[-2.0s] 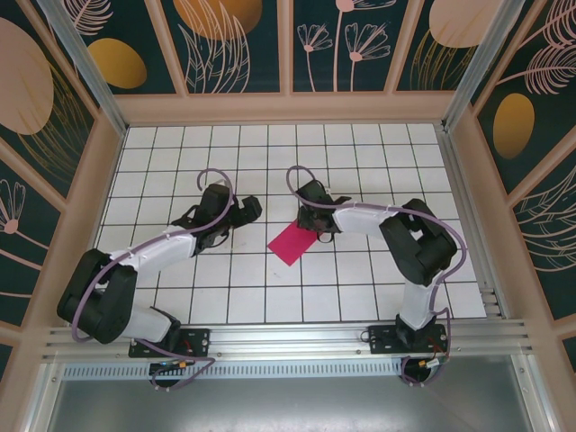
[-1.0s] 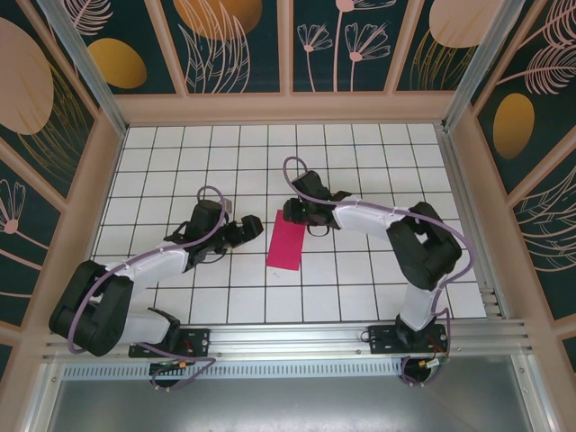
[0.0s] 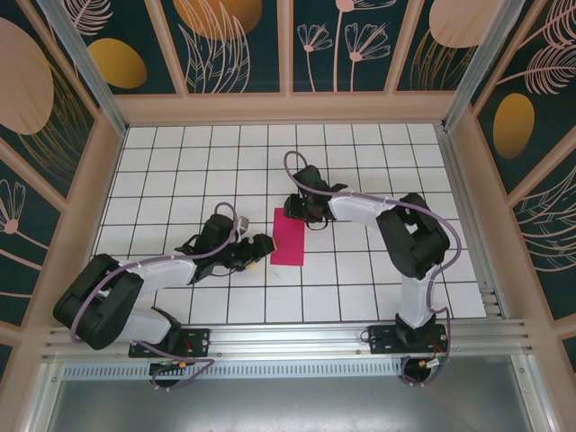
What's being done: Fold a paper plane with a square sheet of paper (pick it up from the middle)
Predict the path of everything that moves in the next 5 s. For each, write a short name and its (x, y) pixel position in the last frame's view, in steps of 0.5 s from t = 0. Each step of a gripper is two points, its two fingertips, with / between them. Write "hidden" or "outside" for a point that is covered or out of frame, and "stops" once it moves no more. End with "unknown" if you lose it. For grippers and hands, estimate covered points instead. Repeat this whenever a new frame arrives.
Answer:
robot's left gripper: (260, 258)/(275, 248) (267, 261)/(280, 251) (269, 263)/(282, 253) (272, 260)/(285, 251) (275, 250)/(285, 244) (284, 245)/(292, 239) (286, 245)/(288, 244) (287, 244)/(288, 243) (287, 244)/(288, 243) (287, 244)/(288, 243) (288, 242)/(292, 240)
robot's right gripper: (289, 211)/(300, 213) (290, 222)/(300, 224) (290, 221)/(300, 224) (290, 221)/(300, 224) (291, 221)/(300, 223) (292, 221)/(300, 223) (296, 224)/(301, 225) (295, 235)/(301, 236) (292, 238)/(297, 239) (293, 244)/(293, 244) (299, 244)/(299, 244)

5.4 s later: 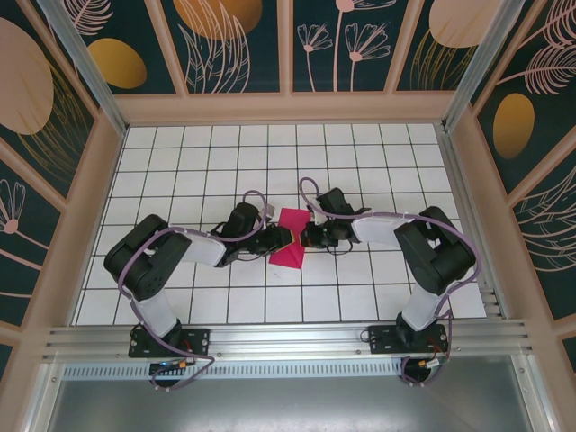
robot's right gripper: (302, 242)/(302, 242) (303, 239)/(303, 239) (304, 238)/(304, 238) (304, 238)/(304, 238) (304, 237)/(304, 237) (304, 237)/(304, 237) (303, 235)/(303, 235) (303, 234)/(303, 234) (303, 233)/(303, 233) (301, 230)/(304, 230) (303, 237)/(305, 237)

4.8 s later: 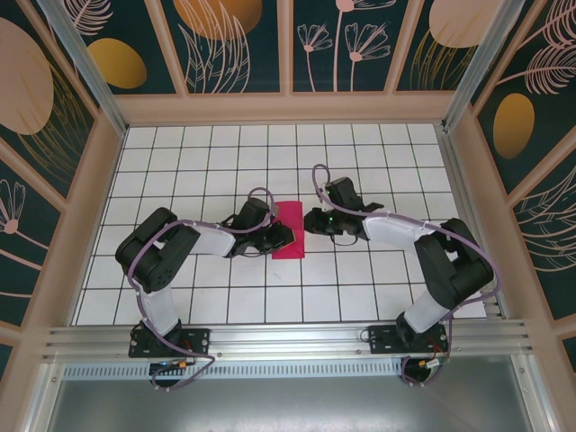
robot's left gripper: (291, 241)/(293, 239) (290, 240)/(293, 238) (290, 240)/(293, 238) (290, 239)/(293, 237) (290, 239)/(293, 237) (290, 239)/(292, 237) (290, 239)/(293, 237) (290, 239)/(292, 237) (289, 238)/(292, 236) (281, 230)/(283, 228) (269, 222)/(272, 220)
robot's right gripper: (305, 225)/(309, 225) (299, 246)/(299, 246) (302, 248)/(303, 248) (297, 243)/(298, 243) (298, 251)/(299, 251) (301, 249)/(302, 249) (299, 247)/(300, 247) (301, 251)/(302, 251) stops

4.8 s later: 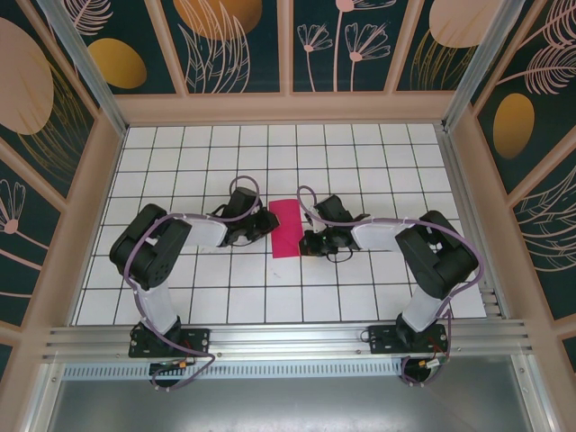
robot's left gripper: (274, 225)/(276, 223) (267, 210)/(270, 208) (289, 232)/(292, 231) (286, 231)/(288, 230) (277, 230)/(279, 229) (278, 230)/(280, 229) (278, 230)/(280, 229) (278, 230)/(279, 229) (278, 230)/(280, 229) (278, 230)/(280, 229) (277, 224)/(285, 220)
robot's right gripper: (302, 251)/(302, 251) (302, 251)/(302, 251) (302, 251)/(302, 251) (302, 251)/(302, 251) (302, 251)/(302, 251) (293, 234)/(293, 234) (290, 241)/(290, 241) (290, 242)/(290, 242) (297, 249)/(297, 249) (310, 254)/(310, 254) (301, 229)/(309, 228)

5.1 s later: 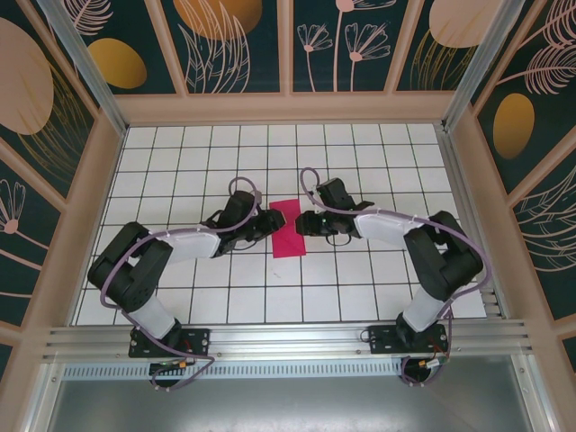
red folded paper: (286, 228) (286, 228) (284, 225) (284, 224) (284, 224) (283, 221) (275, 213) (237, 186) (230, 186) (246, 198) (259, 203)
robot's left gripper: (275, 225)/(283, 220) (266, 234)/(275, 227) (269, 233)/(279, 224) (275, 232)/(283, 223) (280, 227)/(285, 221) (282, 223)/(284, 221) (278, 210)/(278, 210) (244, 177)/(245, 176) (238, 198)/(239, 198) (254, 208)/(256, 208) (277, 195)/(295, 198)
robot's right gripper: (298, 227)/(307, 227) (295, 230)/(298, 230) (292, 218)/(292, 218) (291, 218)/(291, 218) (292, 217)/(292, 217) (295, 217)/(296, 217) (309, 197)/(321, 201) (333, 189)/(354, 195) (349, 190)/(369, 199) stops

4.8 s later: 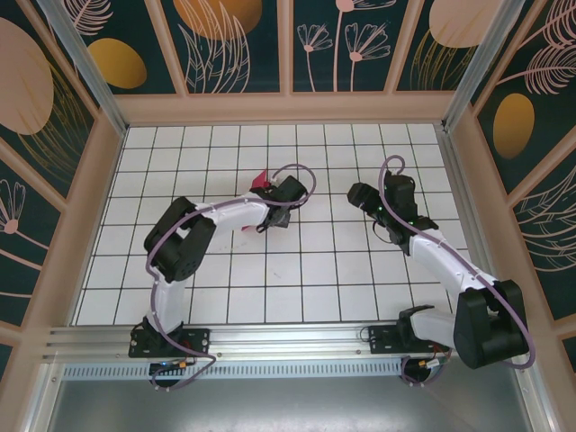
red folded paper: (256, 202) (262, 206) (262, 206) (265, 212) (267, 217) (268, 217) (268, 218) (267, 219) (275, 228) stops
robot's left gripper: (264, 211)/(276, 214) (266, 185)/(279, 184) (253, 211)/(256, 210) (250, 220)/(254, 218) (261, 232)/(264, 229) (260, 232)/(264, 229) (260, 232)/(264, 229) (260, 232)/(264, 228) (265, 220)/(270, 216) (264, 225)/(269, 222) (265, 225)/(269, 223)
robot's right gripper: (354, 191)/(374, 201) (342, 197)/(361, 207) (307, 208)/(326, 214) (301, 208)/(319, 215) (287, 224)/(301, 231) (278, 229)/(290, 236) (275, 234)/(286, 240) (279, 238)/(280, 238) (290, 247)/(290, 247) (293, 247)/(296, 249) (293, 244)/(293, 244)

